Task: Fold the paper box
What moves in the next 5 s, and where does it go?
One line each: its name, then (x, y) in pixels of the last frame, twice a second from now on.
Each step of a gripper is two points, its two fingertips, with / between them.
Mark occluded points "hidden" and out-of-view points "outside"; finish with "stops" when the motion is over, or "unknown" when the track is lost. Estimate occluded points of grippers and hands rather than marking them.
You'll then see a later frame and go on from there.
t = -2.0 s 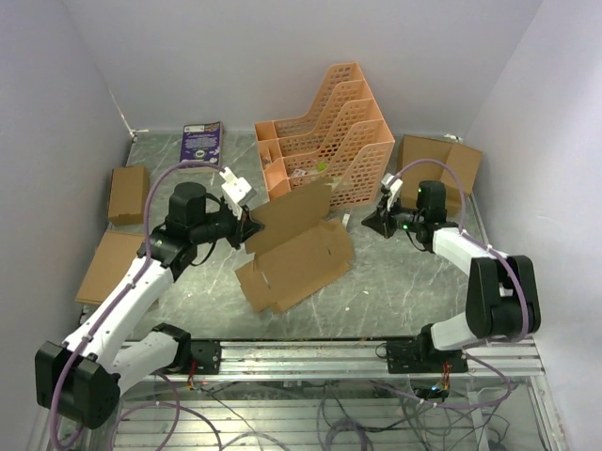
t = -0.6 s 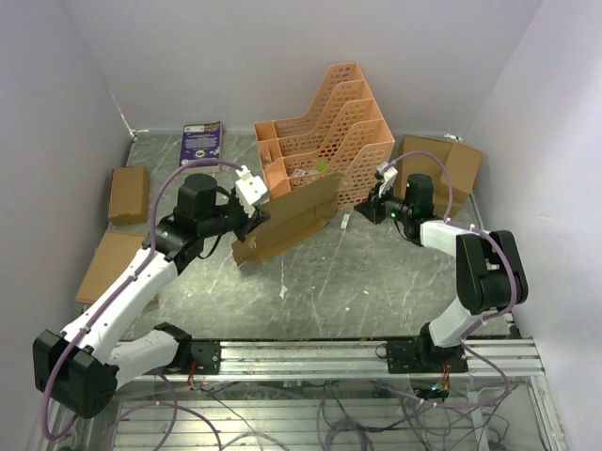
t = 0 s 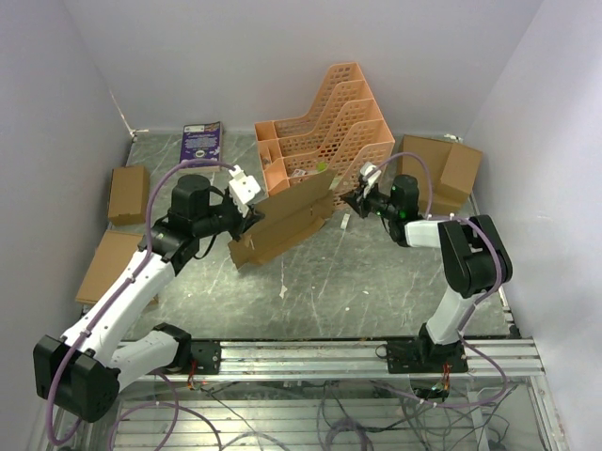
robot's right gripper: (341, 197)/(341, 196) (335, 194)/(335, 193) (327, 207)/(327, 206) (324, 216)/(326, 210) (321, 224)/(322, 215) (318, 221)/(320, 214) (316, 219)/(318, 213) (315, 219)/(317, 214) (311, 220)/(314, 211) (311, 213)/(312, 211) (312, 212)/(313, 210)

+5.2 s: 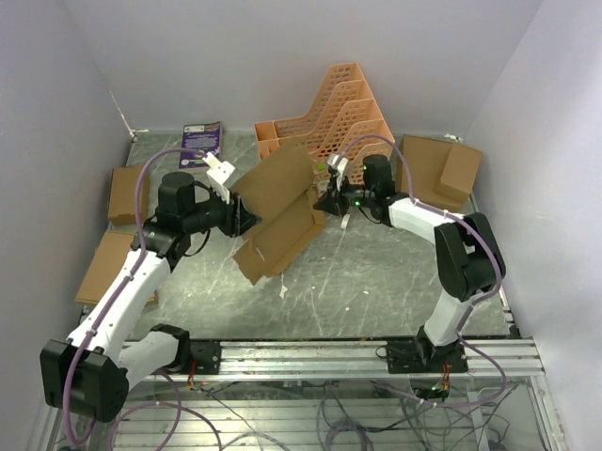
brown cardboard folding box: (278, 210) (299, 251) (307, 264) (316, 277) (318, 281) stops
robot's left gripper: (253, 212)/(261, 219) (227, 208)/(249, 217) (227, 221)/(250, 224) (226, 245)/(249, 241) (225, 243)/(247, 236) stops
robot's right gripper: (313, 206)/(314, 205) (345, 241)/(345, 240) (362, 259)/(363, 257) (361, 262)/(363, 259) (361, 266)/(363, 262) (362, 265)/(365, 259) (364, 264)/(368, 258) (369, 266)/(370, 265) (363, 268)/(368, 260) (358, 265)/(361, 261) (357, 265)/(361, 260)

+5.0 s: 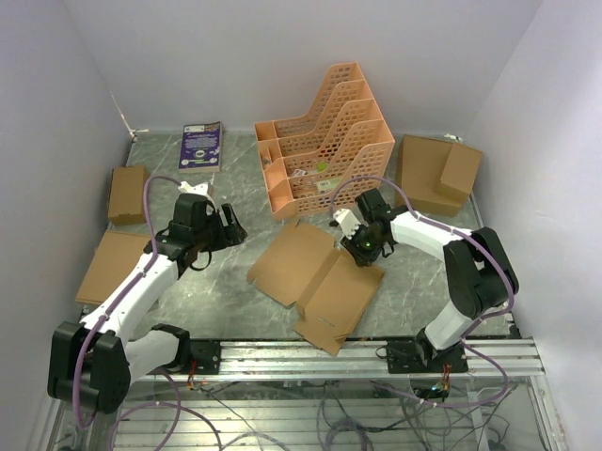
brown cardboard folding box: (316, 284) (316, 284) (318, 281) (318, 282) (318, 283) (317, 281) (316, 278) (320, 264) (321, 256) (313, 248) (309, 243)
robot's left gripper: (222, 239)/(245, 234) (222, 238)/(244, 233) (222, 239)/(244, 233) (222, 239)/(244, 233) (222, 239)/(245, 234) (220, 240)/(243, 233) (222, 241)/(244, 234) (219, 239)/(240, 229) (230, 251)/(239, 235) (235, 272)/(236, 247) (259, 260)/(261, 236)
robot's right gripper: (358, 265)/(361, 260) (358, 262)/(360, 259) (360, 260)/(362, 258) (365, 260)/(366, 259) (359, 265)/(366, 256) (354, 257)/(358, 250) (355, 255)/(356, 254) (355, 227)/(356, 226) (354, 219)/(355, 217) (353, 213)/(354, 212) (352, 213)/(352, 212)

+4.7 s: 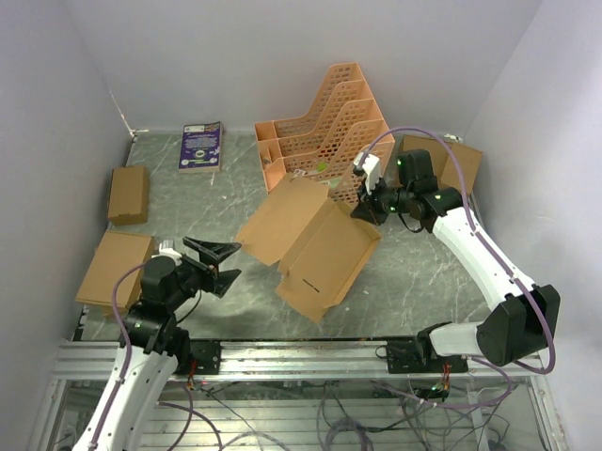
brown cardboard folding box: (309, 244) (309, 242) (309, 244) (314, 258) (316, 267) (315, 269) (319, 270) (317, 265) (317, 264) (318, 260) (321, 254)
robot's left gripper: (238, 269)/(237, 244) (269, 253)/(271, 232) (267, 225)/(267, 225) (292, 228)/(292, 228) (301, 241)/(301, 241) (305, 242)/(305, 242) (310, 242)/(310, 242) (311, 234)/(312, 238) (245, 233)/(256, 234) (253, 267)/(261, 265) (272, 255)/(278, 255)
robot's right gripper: (352, 214)/(353, 212) (352, 213)/(352, 212) (355, 225)/(356, 224) (355, 241)/(358, 239) (375, 235)/(384, 222) (368, 228)/(367, 196) (345, 237)/(341, 219) (343, 229)/(343, 228) (346, 228)/(346, 226) (346, 226)/(345, 224) (346, 220)/(346, 219)

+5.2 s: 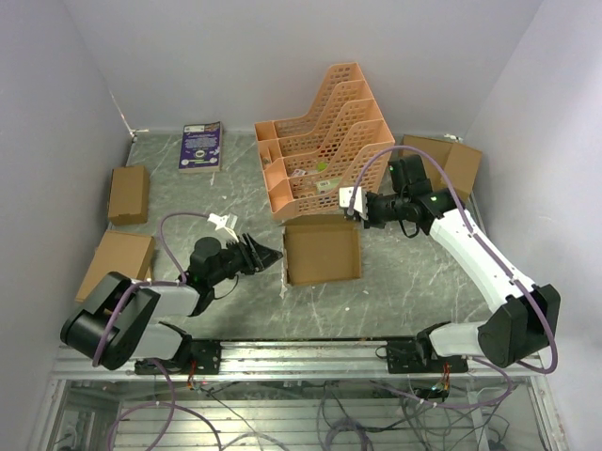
brown cardboard folding box: (322, 251) (324, 252) (326, 253) (327, 253) (328, 253) (329, 253) (325, 254) (323, 258) (315, 258) (309, 251) (309, 246)
robot's left gripper: (274, 255)/(282, 254) (277, 257)/(286, 254) (284, 259)/(289, 256) (286, 265)/(292, 261) (288, 263)/(293, 260) (291, 263)/(297, 261) (287, 262)/(296, 260) (285, 264)/(293, 263) (278, 258)/(280, 258) (268, 243)/(273, 243) (272, 235)/(272, 235)
robot's right gripper: (347, 219)/(347, 217) (348, 221)/(348, 220) (349, 223)/(349, 222) (349, 224)/(349, 222) (349, 224)/(349, 223) (347, 227)/(347, 225) (344, 228)/(344, 226) (340, 233)/(340, 232) (333, 243)/(333, 242) stops

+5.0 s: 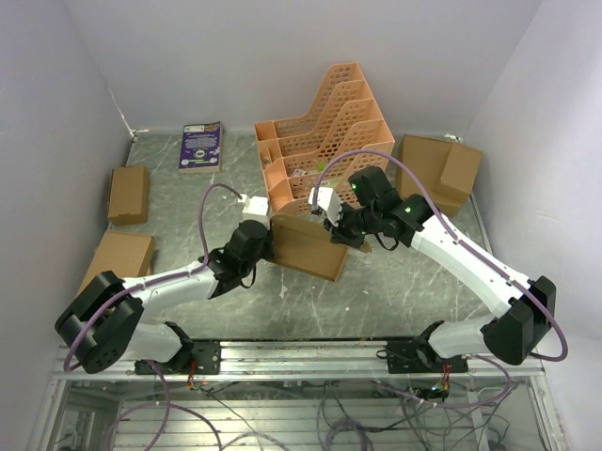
brown cardboard folding box: (309, 246) (309, 245) (307, 244) (306, 244) (304, 247) (304, 248) (303, 248) (302, 247) (301, 247) (298, 251) (296, 253)
robot's left gripper: (272, 235)/(272, 235) (268, 230)/(275, 231) (268, 229)/(278, 231) (272, 227)/(277, 229) (270, 232)/(277, 235) (270, 230)/(278, 232) (267, 236)/(278, 237) (266, 233)/(277, 233) (263, 232)/(275, 232) (257, 234)/(267, 232) (246, 241)/(253, 235)

